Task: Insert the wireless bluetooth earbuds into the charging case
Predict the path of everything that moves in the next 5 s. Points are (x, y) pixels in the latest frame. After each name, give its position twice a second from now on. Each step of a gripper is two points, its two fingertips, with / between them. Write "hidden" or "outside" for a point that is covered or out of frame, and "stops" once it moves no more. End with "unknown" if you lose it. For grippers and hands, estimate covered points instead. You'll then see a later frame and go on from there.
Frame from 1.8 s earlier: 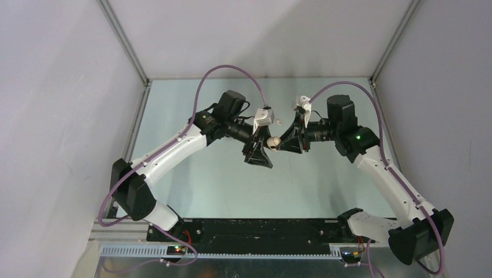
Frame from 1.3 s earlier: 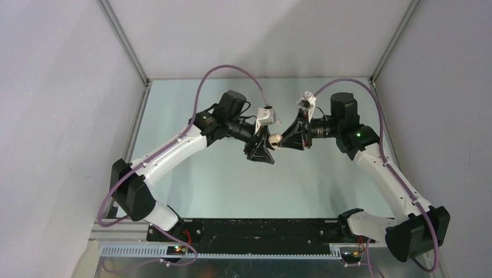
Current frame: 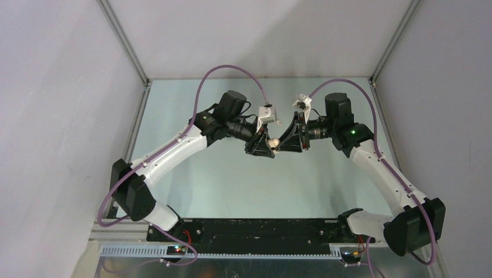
pale pink charging case: (274, 143) (274, 144) (275, 145) (275, 145) (272, 144) (267, 143) (261, 141) stops
robot's left gripper: (275, 152)/(275, 156) (276, 152)/(276, 157) (276, 153)/(275, 158) (275, 155)/(275, 159) (272, 154)/(272, 159) (262, 148)/(262, 154) stops
robot's right gripper: (276, 147)/(276, 143) (275, 149)/(276, 140) (279, 147)/(281, 136) (283, 144)/(285, 132) (284, 127)/(292, 114) (279, 108)/(289, 105) (274, 122)/(285, 121) (270, 125)/(281, 125) (261, 128)/(272, 128) (270, 116)/(280, 110) (276, 119)/(286, 110)

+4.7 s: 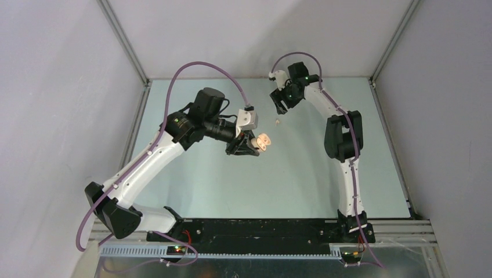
robot's right gripper: (278, 113)/(288, 104) (272, 120)/(282, 111) (269, 124)/(279, 118) (267, 126)/(276, 121) (269, 129)/(276, 126) (272, 128)/(278, 126) (273, 128)/(280, 127) (273, 127)/(278, 126) (273, 127)/(277, 126) (273, 126)/(275, 126) (278, 125)/(280, 125)

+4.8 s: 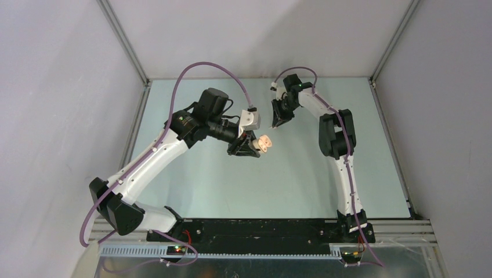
pale pink charging case: (263, 143) (268, 141) (273, 139) (274, 139) (275, 139) (275, 138) (275, 137) (271, 134) (260, 131) (242, 133) (240, 132)
pale pink earbud: (274, 128) (286, 120) (295, 115) (287, 127) (282, 132) (279, 134) (280, 134) hidden hidden (289, 148) (287, 148)
robot's left gripper: (261, 150)/(260, 156) (265, 146)/(265, 151) (272, 147)/(273, 151) (273, 147)/(274, 151) (273, 145)/(274, 150) (275, 145)/(276, 149) (275, 144)/(276, 149) (274, 144)/(276, 148) (257, 136)/(259, 142) (238, 136)/(239, 141) (240, 134)/(242, 139)
robot's right gripper: (274, 126)/(276, 126) (292, 102)/(295, 101) (298, 114)/(301, 112) (289, 127)/(292, 124) (283, 132)/(285, 129) (279, 131)/(282, 129) (278, 134)/(280, 132) (284, 130)/(287, 127) (295, 137)/(298, 135) (288, 148)/(291, 146) (283, 149)/(293, 143)

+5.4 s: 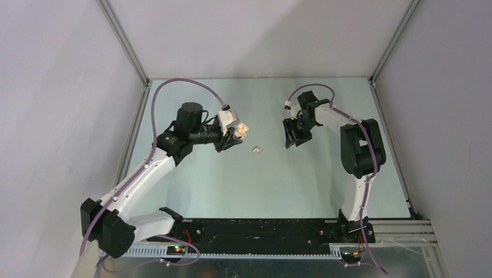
pale pink charging case: (241, 131) (241, 130) (241, 130) (241, 130) (243, 129) (247, 131) (251, 136) stops
pale pink earbud: (284, 147) (285, 148) (285, 148) (285, 148) (286, 144) hidden (261, 132) (256, 134) stops
robot's left gripper: (240, 136)/(242, 141) (240, 134)/(243, 139) (241, 135)/(243, 140) (241, 135)/(243, 140) (243, 135)/(245, 139) (248, 138)/(250, 142) (252, 143)/(253, 147) stops
robot's right gripper: (287, 147)/(295, 145) (282, 147)/(288, 147) (283, 146)/(288, 147) (285, 146)/(287, 147) (288, 130)/(289, 129) (281, 118)/(283, 116) (265, 129)/(266, 127) (257, 130)/(258, 128) stops

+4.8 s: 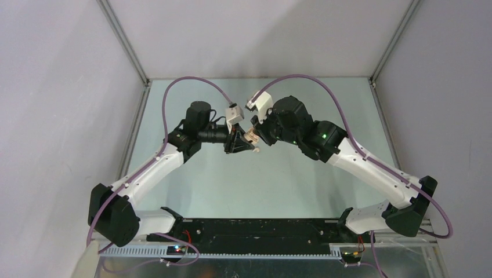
pale pink charging case: (251, 136) (251, 136) (251, 137) (251, 137) (250, 137) (249, 135) (237, 129) (219, 119) (213, 121) (217, 134) (219, 139)
pale pink earbud: (254, 134) (254, 134) (252, 138) (252, 137) (251, 137) (249, 137) (238, 131) (220, 122) (214, 123) (217, 137) (219, 141)
robot's left gripper: (254, 142)/(255, 147) (254, 142)/(255, 147) (253, 144)/(254, 148) (253, 142)/(254, 147) (253, 142)/(254, 147) (252, 141)/(253, 146) (242, 136)/(243, 142) (222, 123)/(224, 129) (216, 126)/(218, 132) (221, 141)/(222, 147) (223, 143)/(224, 149)
robot's right gripper: (254, 131)/(256, 129) (254, 131)/(256, 129) (252, 132)/(254, 130) (252, 131)/(254, 130) (249, 134)/(251, 132) (246, 135)/(254, 125) (276, 116)/(286, 105) (271, 121)/(280, 113) (266, 127)/(274, 121) (262, 141)/(270, 136) (260, 148)/(267, 144)

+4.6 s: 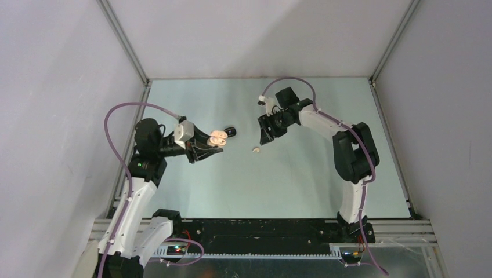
pale pink earbud: (256, 150) (256, 150) (256, 150) (255, 152) (253, 155) (251, 157) hidden hidden hidden (232, 150) hidden
robot's right gripper: (261, 144)/(269, 139) (260, 149)/(267, 145) (253, 140)/(261, 138) (252, 145)/(259, 145) (249, 161)/(254, 160) (261, 159)/(267, 152) (248, 159)/(253, 149) (249, 160)/(253, 150) (250, 157)/(252, 153) (254, 152)/(255, 150) (269, 126)/(271, 125)

